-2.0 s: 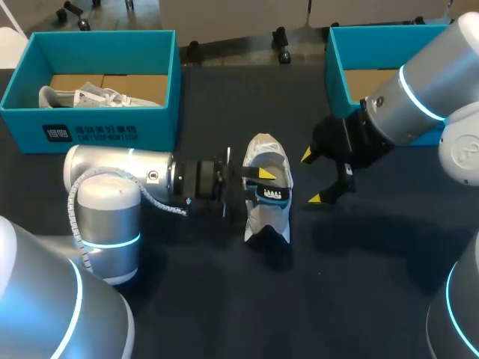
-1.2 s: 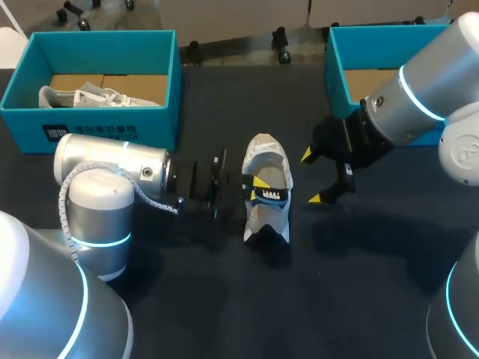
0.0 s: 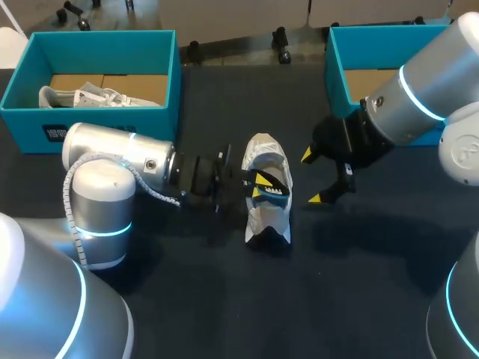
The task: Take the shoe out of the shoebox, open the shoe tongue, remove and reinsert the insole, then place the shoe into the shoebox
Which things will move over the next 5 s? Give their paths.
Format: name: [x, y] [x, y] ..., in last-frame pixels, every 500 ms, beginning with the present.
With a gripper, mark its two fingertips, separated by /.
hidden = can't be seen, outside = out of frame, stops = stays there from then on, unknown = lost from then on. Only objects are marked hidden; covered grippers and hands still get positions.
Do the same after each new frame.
robot's left gripper: [271, 188]/[270, 191] [271, 190]/[270, 193] [275, 181]/[272, 193] [274, 191]/[273, 193] [274, 190]/[273, 191] [275, 189]/[273, 194] [271, 192]/[270, 194] [274, 181]/[269, 197] [268, 196]/[267, 198] [271, 190]/[269, 194] [267, 196]/[266, 198]

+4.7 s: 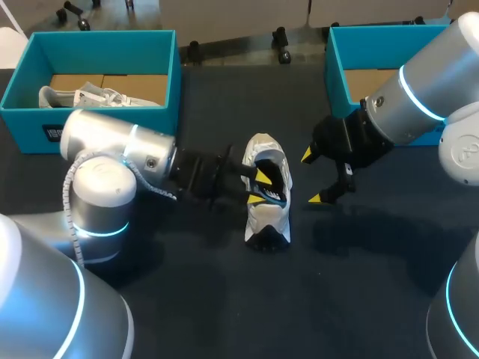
robot's left gripper: [270, 184]/[265, 198] [265, 196]/[264, 198] [264, 184]/[259, 197] [255, 186]/[254, 188] [251, 177]/[251, 178] [249, 169]/[249, 169] [251, 163]/[250, 164] stops
robot's right gripper: [313, 201]/[306, 165] [313, 201]/[306, 165] [313, 201]/[306, 165] [313, 201]/[306, 165] [313, 201]/[306, 165] [314, 202]/[308, 166] [345, 192]/[338, 159] [372, 171]/[365, 137] [395, 146]/[391, 111] [406, 144]/[403, 109] [406, 145]/[403, 109]

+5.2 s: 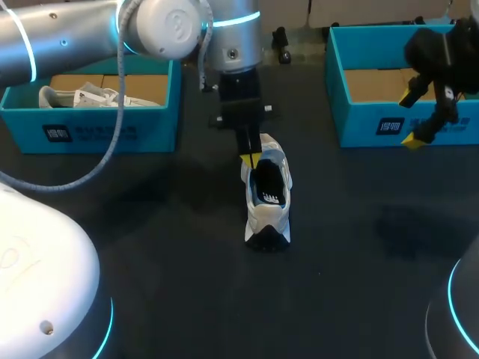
robot's left gripper: [253, 167]/[252, 167] [264, 185]/[264, 185] [263, 197]/[262, 197] [269, 197]/[269, 197] [267, 211]/[266, 211] [270, 209]/[270, 209] [268, 218]/[268, 218] [269, 217]/[268, 217] [267, 212]/[267, 212] [268, 190]/[267, 190] [269, 184]/[251, 187]

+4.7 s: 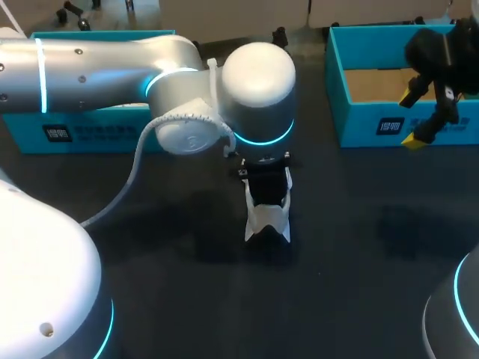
robot's left gripper: [265, 186]/[264, 187] [274, 183]/[245, 187] [280, 183]/[241, 185] [282, 173]/[244, 175] [287, 155]/[248, 158] [277, 147]/[259, 148] [268, 168]/[255, 168] [273, 168]/[258, 169] [271, 177]/[255, 179] [271, 158]/[236, 172] [270, 159]/[234, 174]

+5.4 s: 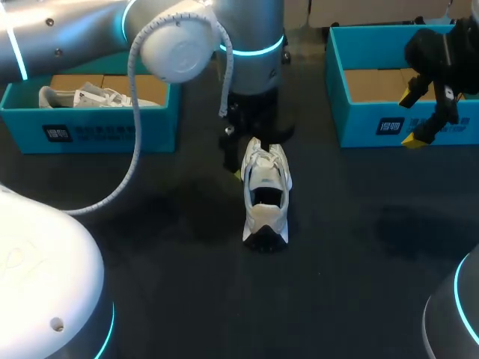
white sneaker with black heel: [266, 192] [266, 192] [266, 192] [266, 192] [265, 191] [259, 184] [253, 178] [253, 144] [250, 113] [240, 89] [230, 65]
robot's left gripper: [263, 151]/[237, 176] [254, 164]/[244, 197] [254, 183]/[251, 219] [261, 203]/[261, 240] [265, 211]/[267, 247] [263, 227]/[264, 243] [254, 223]/[254, 229] [252, 185]/[252, 192] [254, 153]/[254, 160] [250, 137]/[249, 144] [230, 105]/[228, 111]

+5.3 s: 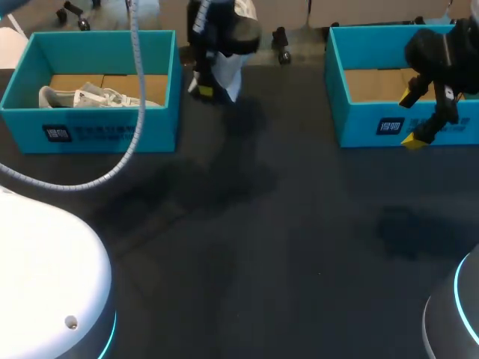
white sneaker with black heel: [225, 51] [191, 38] [148, 25] [109, 16] [82, 14] [69, 11] [67, 13] [64, 14] [66, 15] [72, 15] [76, 18]
robot's left gripper: [206, 87]/[204, 92] [162, 71]/[158, 75] [119, 55]/[115, 60] [85, 48]/[82, 53] [63, 46]/[61, 51] [46, 42]/[44, 46] [38, 42]/[36, 46] [38, 42]/[36, 46] [30, 36]/[25, 39] [21, 27]/[13, 29] [16, 24]/[8, 23]

